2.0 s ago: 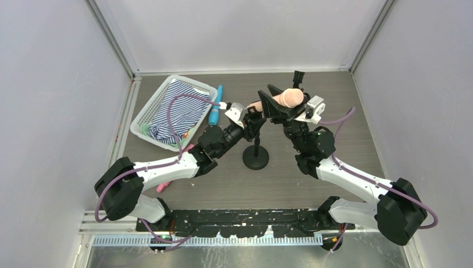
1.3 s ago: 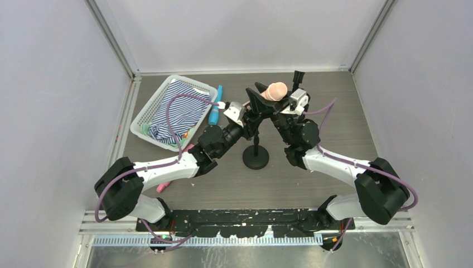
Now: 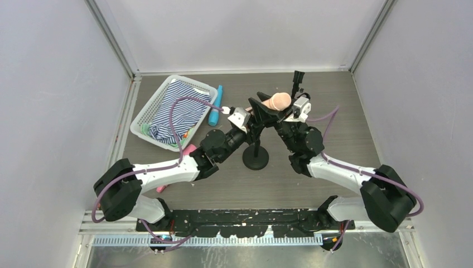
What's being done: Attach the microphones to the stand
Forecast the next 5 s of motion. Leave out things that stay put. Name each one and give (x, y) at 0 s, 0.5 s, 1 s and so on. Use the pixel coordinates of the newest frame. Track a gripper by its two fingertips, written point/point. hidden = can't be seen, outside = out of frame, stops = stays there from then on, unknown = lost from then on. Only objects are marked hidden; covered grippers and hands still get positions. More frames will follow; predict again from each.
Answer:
beige microphone: (271, 104) (270, 105) (270, 106) (271, 107) (271, 110) (271, 110) (271, 112) (266, 117) (263, 119) stops
robot's left gripper: (262, 118)/(266, 122) (260, 119)/(264, 122) (260, 119)/(265, 122) (262, 120)/(266, 123) (263, 121)/(267, 125) (264, 121)/(268, 125) (263, 123)/(267, 126) (260, 129)/(264, 132) (257, 134)/(261, 137) stops
robot's right gripper: (249, 99)/(256, 94) (253, 113)/(265, 105) (272, 115)/(286, 107) (273, 112)/(292, 104) (265, 111)/(283, 105) (268, 113)/(281, 108) (266, 114)/(278, 108) (263, 121)/(275, 116) (261, 127)/(272, 122) (256, 125)/(267, 119) (251, 125)/(261, 120)

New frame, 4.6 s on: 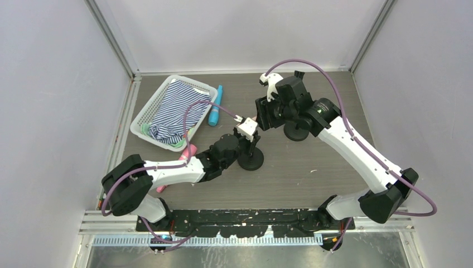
beige microphone: (262, 118) (260, 118) (261, 123) (261, 129) (260, 134) (259, 137) (259, 137) (259, 137) (259, 137) (257, 135) (255, 133)
black microphone stand: (251, 148) (251, 148) (252, 151) (254, 155) (254, 159) (254, 161) (254, 161) (254, 161) (254, 161) (253, 159) (251, 157)
robot's left gripper: (256, 134)/(260, 136) (256, 134)/(260, 137) (257, 136)/(261, 139) (260, 142)/(264, 145) (258, 146)/(263, 151) (255, 145)/(267, 158) (254, 144)/(268, 157) (249, 144)/(263, 158) (221, 153)/(236, 163) (197, 160)/(216, 162) (192, 156)/(212, 158)
robot's right gripper: (256, 125)/(267, 119) (251, 125)/(261, 120) (254, 129)/(265, 123) (257, 129)/(272, 122) (286, 137)/(302, 129) (291, 145)/(306, 138) (288, 148)/(304, 141) (289, 150)/(305, 144) (274, 158)/(286, 151) (249, 166)/(260, 157) (248, 155)/(252, 152)

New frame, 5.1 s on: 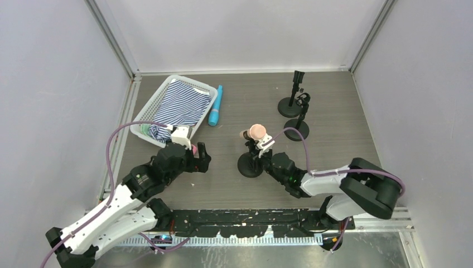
beige microphone: (254, 133) (246, 97) (243, 73) (240, 61) stops
blue microphone: (216, 106) (216, 106) (216, 106) (216, 106) (216, 106) (216, 106) (216, 106) (218, 109) (230, 125) (246, 147) (250, 149)
black microphone stand: (251, 157) (244, 125) (241, 103) (239, 91) stops
robot's left gripper: (189, 154)/(210, 157) (176, 152)/(197, 155) stops
robot's right gripper: (246, 153)/(250, 150) (240, 119)/(244, 117) (237, 88)/(241, 87) (235, 104)/(246, 100) (227, 107)/(240, 105) (219, 114)/(231, 117) (212, 110)/(223, 116) (211, 112)/(219, 115) (226, 131)/(235, 131) (249, 162)/(261, 156) (249, 162)/(261, 155)

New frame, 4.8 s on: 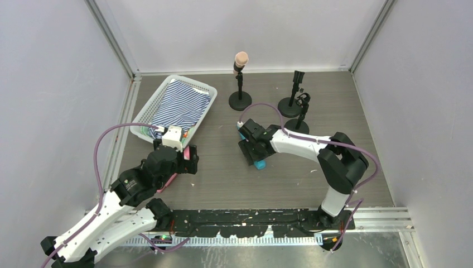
blue microphone: (251, 149) (247, 150) (248, 148) (238, 156) (239, 160) (237, 158) (235, 156) (227, 151) (205, 138) (196, 145) (196, 150)
robot's left gripper: (176, 152)/(198, 157) (176, 153)/(198, 157) (178, 151)/(201, 156) (180, 128)/(203, 137) (210, 143)/(227, 156) (222, 157)/(234, 171) (229, 166)/(233, 172) (222, 154)/(228, 160) (199, 147)/(206, 150) (191, 154)/(198, 157) (191, 158)/(198, 161)
robot's right gripper: (251, 163)/(263, 157) (247, 156)/(255, 151) (249, 153)/(254, 147) (248, 164)/(250, 155) (248, 158)/(247, 150) (246, 152)/(245, 144) (243, 154)/(241, 147) (243, 154)/(244, 136) (290, 114)/(312, 110) (303, 119)/(318, 124) (299, 115)/(312, 116)

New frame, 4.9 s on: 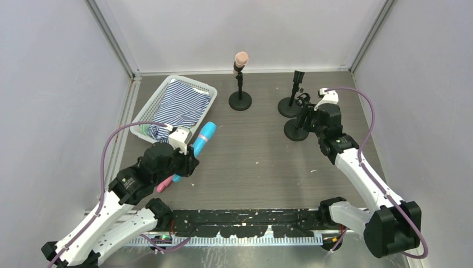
blue microphone: (196, 150) (196, 150) (197, 150) (197, 150) (196, 150) (191, 147) (191, 143) (201, 138) (214, 132) (224, 127) (227, 124)
black microphone stand: (299, 121) (299, 121) (298, 120) (293, 123) (266, 135) (243, 142) stops
robot's left gripper: (191, 158)/(198, 161) (191, 158)/(198, 161) (191, 158)/(198, 161) (192, 158)/(199, 161) (191, 158)/(198, 161) (186, 156)/(194, 158) (184, 152)/(192, 155) (205, 147)/(210, 151) (216, 140)/(222, 144) (221, 137)/(227, 140) (221, 135)/(227, 140)
robot's right gripper: (299, 117)/(313, 118) (296, 114)/(310, 114) (297, 109)/(306, 109) (296, 111)/(302, 111) (262, 124)/(268, 123) (239, 133)/(250, 132) (243, 140)/(259, 137) (246, 140)/(260, 141) (227, 124)/(234, 127) (216, 117)/(223, 120) (216, 115)/(220, 116)

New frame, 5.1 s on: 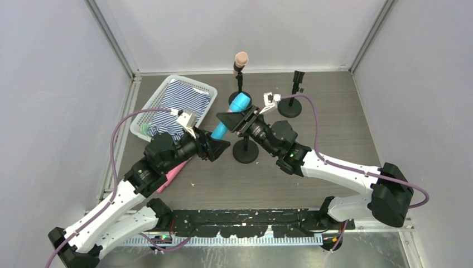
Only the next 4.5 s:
blue microphone: (228, 123) (267, 107) (294, 104) (300, 110) (302, 112) (292, 117) (282, 122) (272, 127) stops
black microphone stand: (245, 143) (245, 143) (245, 143) (246, 142) (247, 142) (251, 148) (255, 155) (258, 161) stops
robot's left gripper: (218, 135)/(229, 141) (218, 135)/(235, 138) (232, 137)/(253, 141) (243, 133)/(260, 136) (247, 131)/(253, 132) (259, 145)/(263, 148) (261, 150)/(265, 153) stops
robot's right gripper: (219, 114)/(223, 114) (259, 96)/(265, 97) (288, 95)/(295, 96) (292, 101)/(299, 101) (294, 103)/(302, 103) (289, 111)/(298, 108) (274, 119)/(283, 112) (261, 122)/(269, 114) (260, 130)/(267, 121) (260, 131)/(267, 123)

